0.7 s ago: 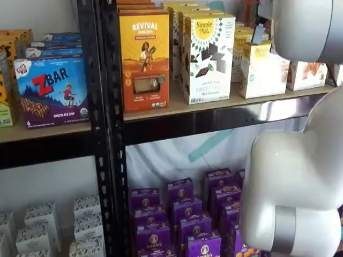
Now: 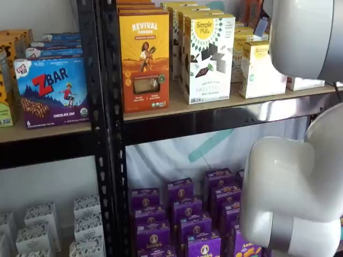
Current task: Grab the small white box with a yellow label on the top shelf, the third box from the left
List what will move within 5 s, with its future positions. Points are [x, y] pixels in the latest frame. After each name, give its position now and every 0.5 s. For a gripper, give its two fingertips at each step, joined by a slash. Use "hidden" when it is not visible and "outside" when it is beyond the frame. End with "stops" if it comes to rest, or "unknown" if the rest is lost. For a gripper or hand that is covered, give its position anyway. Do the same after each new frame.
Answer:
robot gripper: [275, 46]/[258, 35] [273, 51]/[257, 40] [271, 55]/[255, 45] [269, 59]/[253, 48] [266, 61]/[253, 50] [264, 63]/[252, 51] [263, 63]/[254, 53] stops

